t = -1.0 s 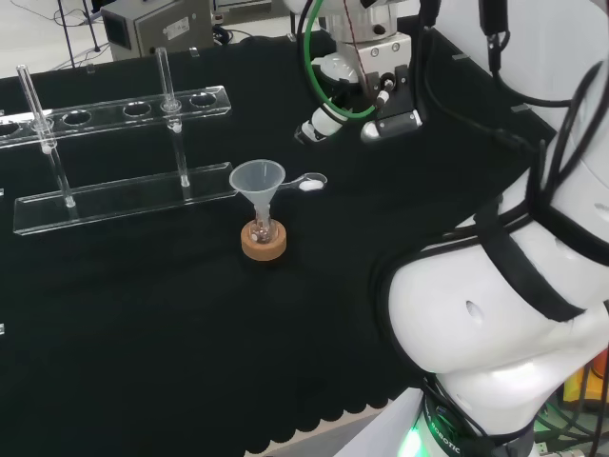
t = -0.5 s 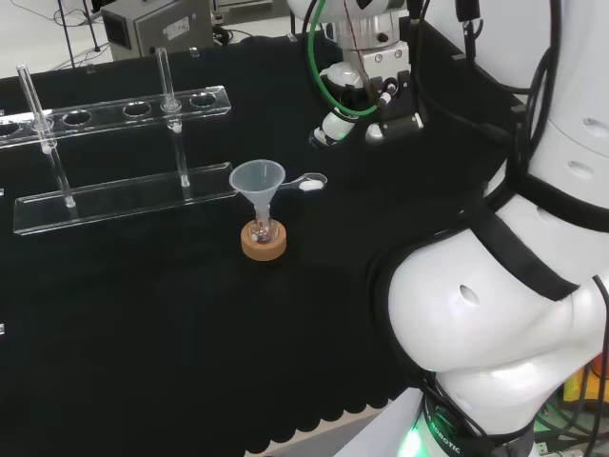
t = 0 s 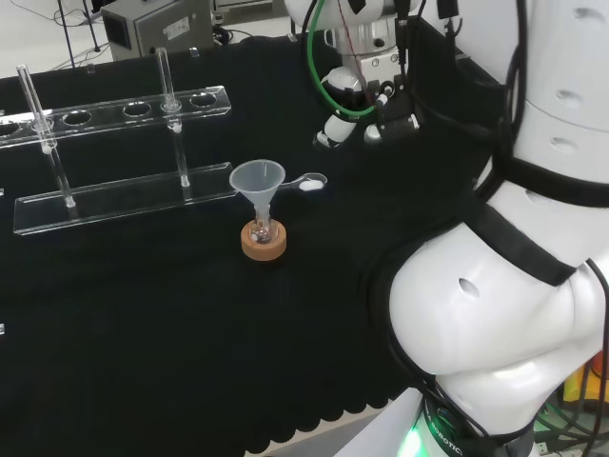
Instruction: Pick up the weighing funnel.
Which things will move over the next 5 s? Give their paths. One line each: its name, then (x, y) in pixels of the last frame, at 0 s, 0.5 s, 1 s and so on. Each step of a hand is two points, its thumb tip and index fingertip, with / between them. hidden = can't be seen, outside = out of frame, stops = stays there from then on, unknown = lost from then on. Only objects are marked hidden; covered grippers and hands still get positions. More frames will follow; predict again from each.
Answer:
five-fingered robot hand: (325, 147)/(316, 142) (319, 168)/(310, 164) (316, 177)/(307, 172) (313, 186)/(305, 181) (313, 191)/(304, 186) (315, 193)/(304, 188) (316, 195)/(304, 189) stops

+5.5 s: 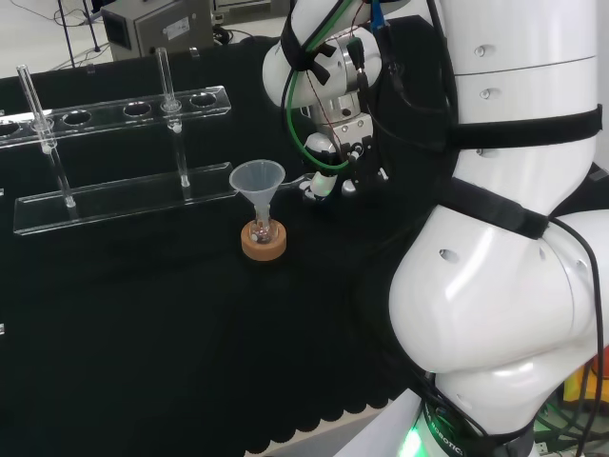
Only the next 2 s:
clear glass weighing funnel with white powder: (301, 183) (305, 179) (308, 176) (315, 164) (322, 147)
five-fingered robot hand: (314, 198)/(304, 191) (317, 193)/(305, 187) (319, 189)/(307, 182) (326, 179)/(314, 171) (333, 163)/(322, 154)

